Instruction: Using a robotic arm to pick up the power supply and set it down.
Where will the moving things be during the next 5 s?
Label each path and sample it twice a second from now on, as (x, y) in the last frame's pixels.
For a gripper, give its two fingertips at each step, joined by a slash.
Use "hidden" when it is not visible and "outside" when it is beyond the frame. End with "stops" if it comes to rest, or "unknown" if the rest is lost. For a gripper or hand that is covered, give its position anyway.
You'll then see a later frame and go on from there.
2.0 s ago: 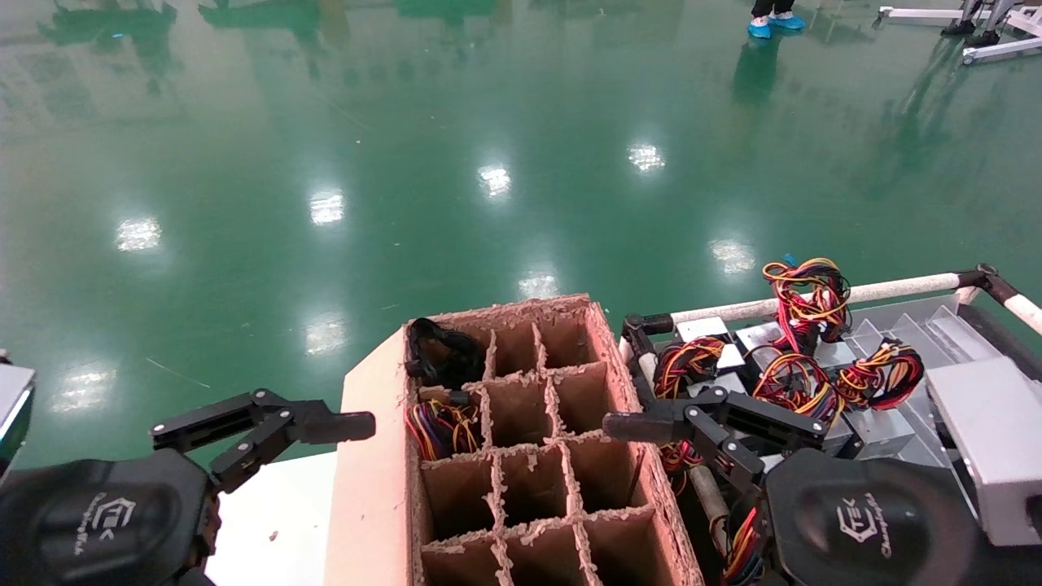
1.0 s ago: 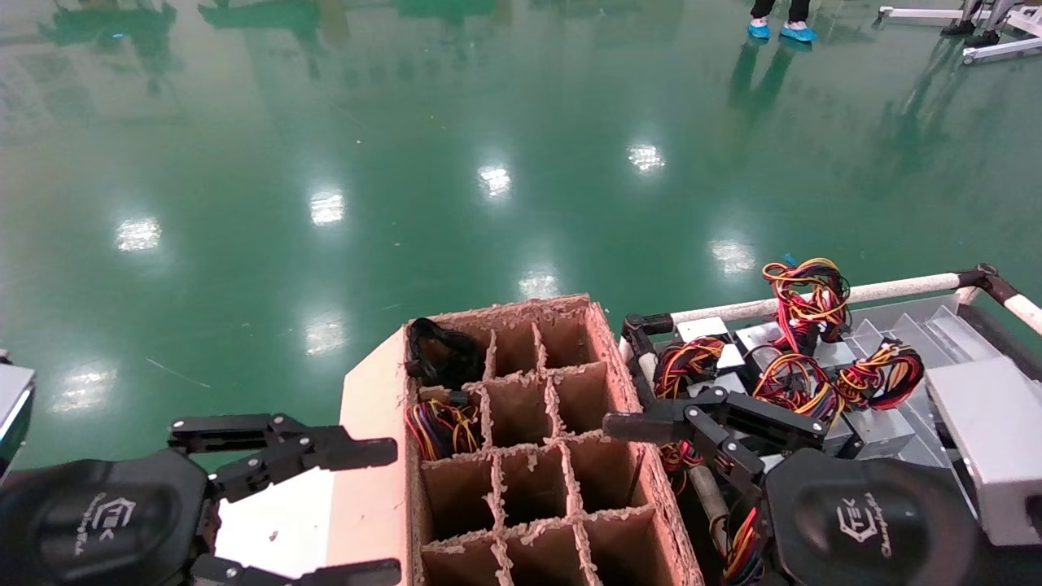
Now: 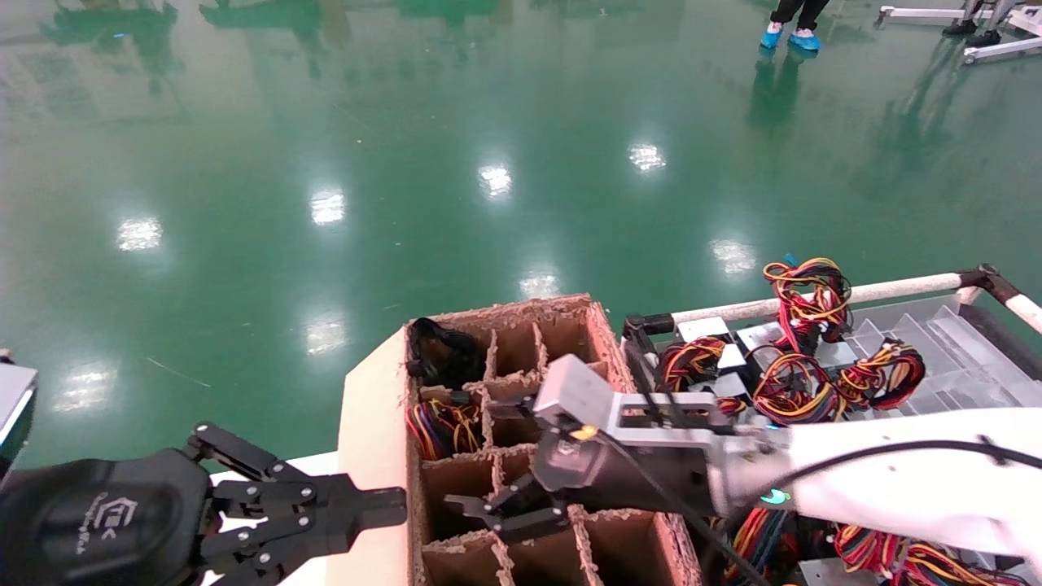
grey power supply with coloured wires: (449, 433) (449, 433) (449, 433) (449, 433) (449, 433) (449, 426) (454, 371) (654, 306) (882, 330) (996, 409) (978, 429)
robot's left gripper: (404, 508)/(404, 495) (404, 508)/(404, 495) (402, 529)/(401, 476) (388, 575)/(389, 444) outside/(375, 427) stops
robot's right gripper: (466, 503)/(492, 427) (432, 495)/(459, 424) (420, 473)/(444, 413) (421, 458)/(437, 422) (429, 449)/(434, 438) (437, 416)/(438, 412) (474, 312)/(475, 308) (653, 205)/(654, 200) (971, 176)/(974, 171) outside outside

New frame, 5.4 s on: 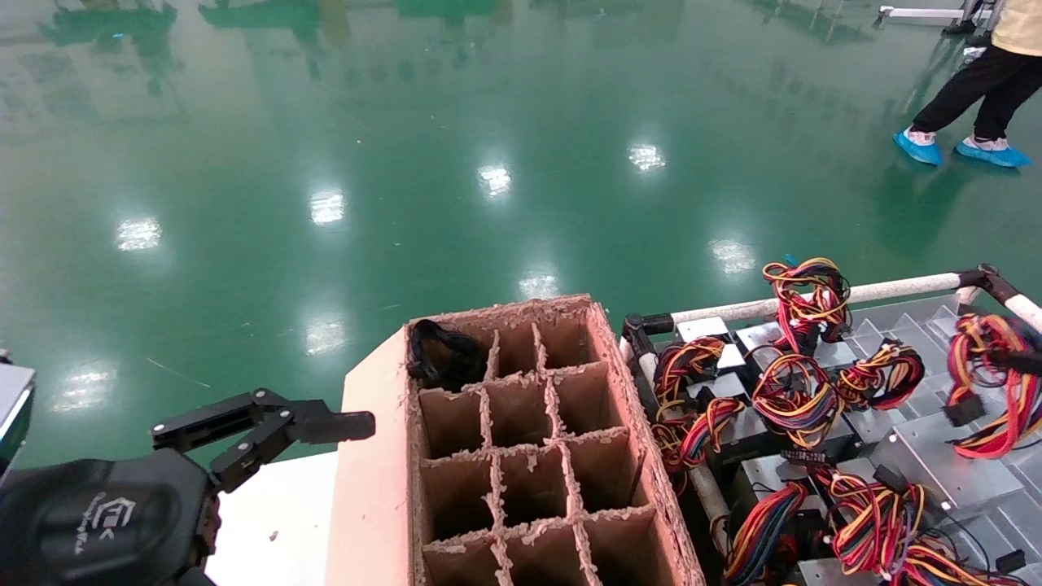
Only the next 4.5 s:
grey power supply with coloured wires: (964, 446) (973, 464) (983, 481) (997, 492) (987, 489) (960, 476) (943, 470) (930, 466) (920, 462) (918, 462)
robot's right gripper: (1039, 363)/(1040, 359) (996, 389)/(998, 385) (1018, 420)/(1020, 417) outside outside (1010, 430)/(1012, 427) (970, 422)/(972, 419) (968, 425)/(973, 418) (917, 424)/(935, 397) (816, 429)/(836, 373)

